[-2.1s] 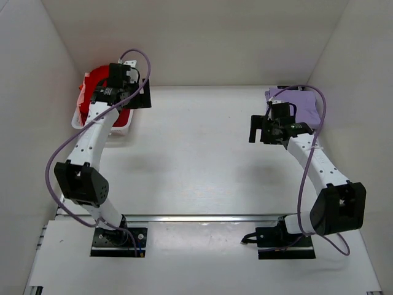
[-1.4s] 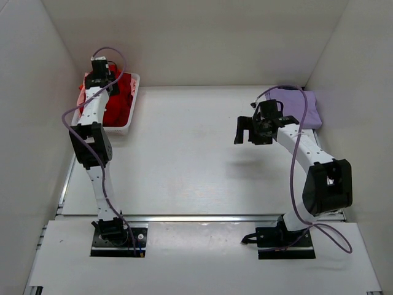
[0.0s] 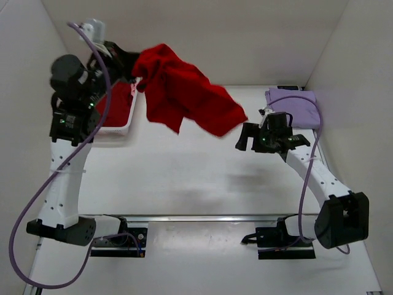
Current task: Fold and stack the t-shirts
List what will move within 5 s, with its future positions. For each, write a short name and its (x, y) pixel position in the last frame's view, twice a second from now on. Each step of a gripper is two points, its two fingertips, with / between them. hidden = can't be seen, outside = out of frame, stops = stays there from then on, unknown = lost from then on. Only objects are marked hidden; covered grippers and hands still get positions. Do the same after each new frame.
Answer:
bright red t-shirt: (185, 91) (184, 170) (184, 170) (184, 168) (182, 164) (228, 137) (256, 150) (256, 152) (256, 152) (253, 151) (249, 151)
robot's left gripper: (149, 54)/(149, 54) (153, 155)/(161, 152) (160, 158)/(170, 156) (171, 140)/(181, 137) (173, 128)/(173, 128) (160, 69)/(160, 69) (200, 160)/(206, 158) (224, 150)/(230, 148) (239, 156)/(239, 156) (227, 154)/(236, 151) (222, 154)/(230, 151)
robot's right gripper: (236, 146)/(257, 148) (230, 157)/(250, 158) (192, 187)/(204, 182) (177, 196)/(191, 188) (197, 178)/(198, 178) (254, 105)/(256, 104) (249, 124)/(251, 124) (255, 130)/(257, 130) (257, 130)/(259, 131) stops

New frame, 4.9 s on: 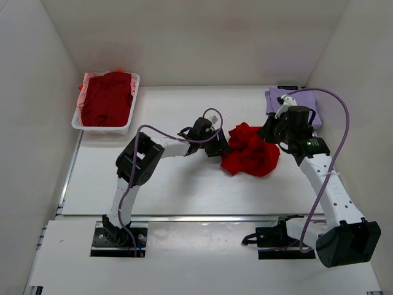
bright red t-shirt: (251, 151) (245, 152) (245, 152) (245, 152) (245, 152) (222, 105) (213, 112) (207, 121) (202, 128) (200, 137) (200, 138)
robot's left gripper: (223, 154)/(232, 152) (216, 154)/(224, 151) (215, 150)/(222, 147) (215, 152)/(221, 149) (223, 150)/(223, 150) (180, 77)/(180, 77) (139, 63)/(139, 63) (155, 71)/(155, 71) (137, 74)/(137, 74) (148, 159)/(157, 155) (160, 172)/(169, 169)
robot's right gripper: (258, 132)/(260, 132) (259, 134)/(260, 134) (258, 135)/(260, 135) (258, 135)/(260, 136) (258, 136)/(259, 136) (281, 100)/(283, 100) (298, 99)/(300, 100) (269, 90)/(270, 90) (276, 79)/(278, 80) (261, 155)/(274, 161) (247, 154)/(258, 155)

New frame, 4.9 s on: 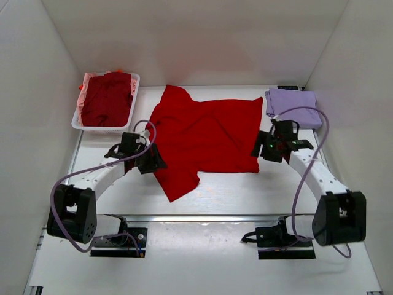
bright red t-shirt: (200, 138) (200, 138) (200, 138) (200, 138) (204, 139) (206, 139) (204, 131) (199, 126) (202, 126) (203, 121) (209, 145)
robot's left gripper: (158, 169)/(167, 166) (161, 179)/(171, 177) (163, 183)/(172, 181) (161, 187)/(172, 185) (171, 187)/(171, 187) (162, 186)/(162, 186) (145, 133)/(145, 133) (116, 76)/(116, 76) (147, 79)/(147, 79) (129, 43)/(129, 43) (154, 165)/(154, 165)
robot's right gripper: (251, 155)/(265, 158) (239, 160)/(249, 159) (234, 166)/(242, 165) (238, 166)/(239, 166) (244, 158)/(245, 158) (273, 159)/(275, 159) (285, 140)/(287, 141) (309, 99)/(311, 100) (266, 97)/(268, 98) (281, 64)/(283, 64) (268, 161)/(269, 162)

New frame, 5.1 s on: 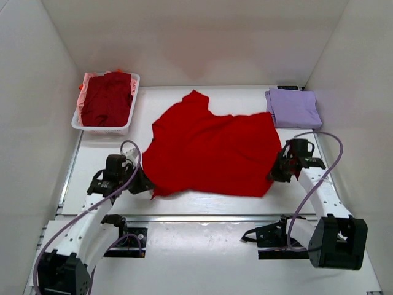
bright red t-shirt: (210, 151) (212, 159) (203, 101) (200, 110) (199, 142) (191, 121) (187, 113) (195, 117) (199, 90) (203, 121) (204, 146)
robot's left gripper: (155, 186)/(155, 186) (158, 180)/(158, 180) (137, 50)/(137, 50) (151, 121)/(151, 121) (154, 168)/(154, 168) (133, 71)/(133, 71) (116, 60)/(116, 60) (149, 76)/(149, 76) (125, 41)/(125, 41) (150, 155)/(150, 155) (151, 164)/(151, 164)
robot's right gripper: (267, 177)/(268, 177) (265, 178)/(267, 179) (270, 64)/(272, 65) (262, 133)/(264, 134) (265, 167)/(267, 167) (283, 111)/(285, 111) (293, 99)/(295, 100) (262, 101)/(264, 101) (289, 61)/(291, 61) (263, 154)/(264, 154) (265, 181)/(267, 181)

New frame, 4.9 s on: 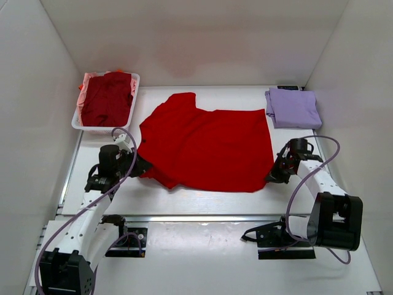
bright red t-shirt: (204, 146) (204, 146) (203, 139) (203, 136) (203, 135) (203, 135) (203, 135) (203, 150) (202, 158) stops
robot's left gripper: (151, 164)/(151, 164) (151, 160)/(151, 160) (152, 141)/(152, 141) (153, 133)/(153, 133) (149, 130)/(149, 130) (143, 134)/(150, 129) (159, 152)/(162, 150) (157, 171)/(159, 170) (152, 149)/(158, 147) (157, 125)/(165, 123) (159, 113)/(168, 113)
robot's right gripper: (265, 179)/(266, 180) (270, 174)/(272, 175) (270, 158)/(272, 159) (271, 151)/(272, 152) (271, 147)/(272, 149) (265, 142)/(274, 147) (255, 151)/(256, 151) (256, 174)/(258, 174) (258, 160)/(264, 162) (255, 133)/(265, 136) (256, 122)/(267, 126)

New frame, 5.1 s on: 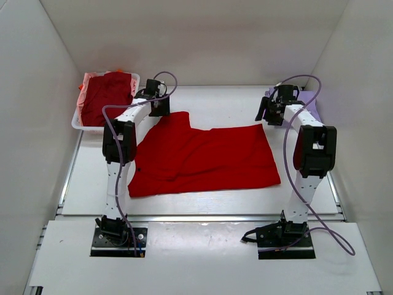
bright red t-shirt: (202, 159) (202, 159) (202, 158) (202, 158) (204, 162) (205, 167) (206, 168) (206, 170) (207, 168) (208, 164) (215, 149)
robot's left gripper: (159, 116)/(169, 115) (165, 118)/(165, 118) (163, 120)/(163, 120) (159, 112)/(159, 112) (153, 139)/(153, 139) (151, 152)/(151, 152) (148, 163)/(148, 163) (143, 171)/(147, 170) (156, 177)/(158, 176) (168, 162)/(168, 162) (190, 117)/(190, 117)
robot's right gripper: (256, 120)/(268, 123) (255, 122)/(265, 126) (257, 124)/(258, 124) (260, 118)/(262, 118) (264, 137)/(266, 138) (270, 145)/(272, 145) (272, 146)/(274, 146) (270, 155)/(280, 158) (261, 136)/(263, 136) (254, 151)/(256, 152) (236, 175)/(237, 175)

